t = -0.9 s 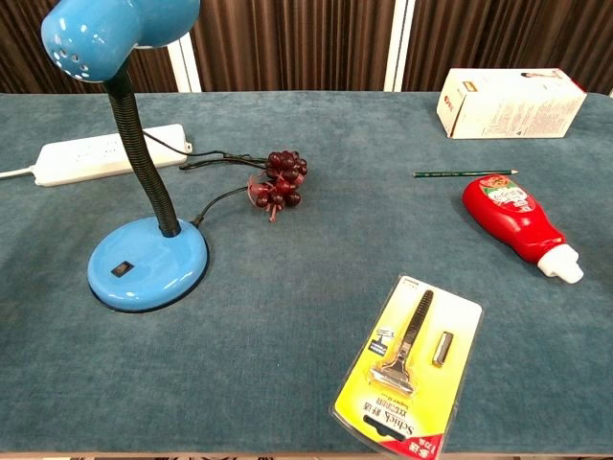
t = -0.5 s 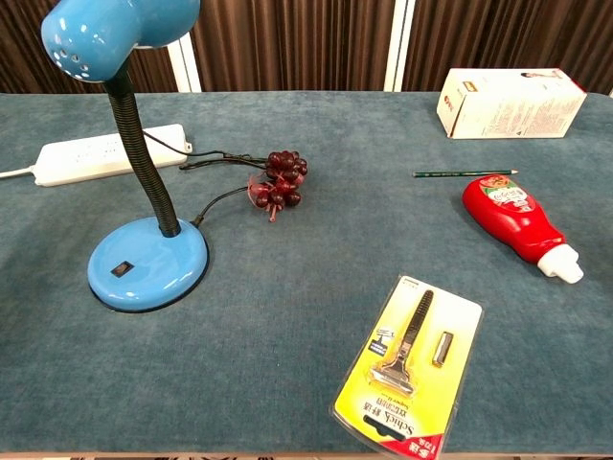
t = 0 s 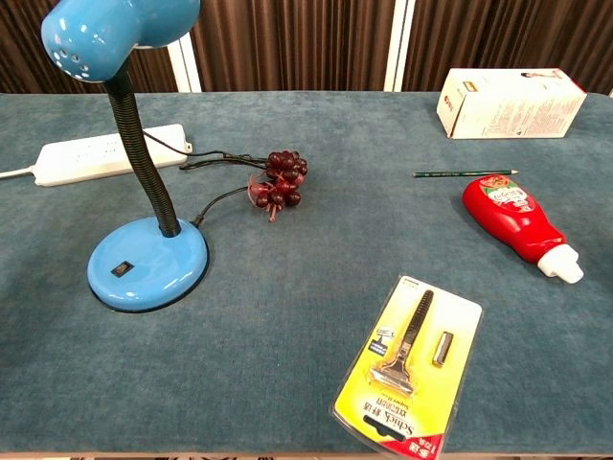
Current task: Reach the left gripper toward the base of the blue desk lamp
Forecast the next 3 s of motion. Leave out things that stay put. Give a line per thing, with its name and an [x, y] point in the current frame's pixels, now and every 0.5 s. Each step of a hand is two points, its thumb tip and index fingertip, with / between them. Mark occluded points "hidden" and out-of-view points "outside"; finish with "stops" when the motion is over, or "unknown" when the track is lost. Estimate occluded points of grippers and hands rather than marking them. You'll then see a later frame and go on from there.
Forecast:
left robot hand: outside [0, 240]/[12, 172] [30, 294]/[76, 229] [54, 323]/[115, 261] [68, 328]/[129, 267] [66, 304]/[121, 247] outside

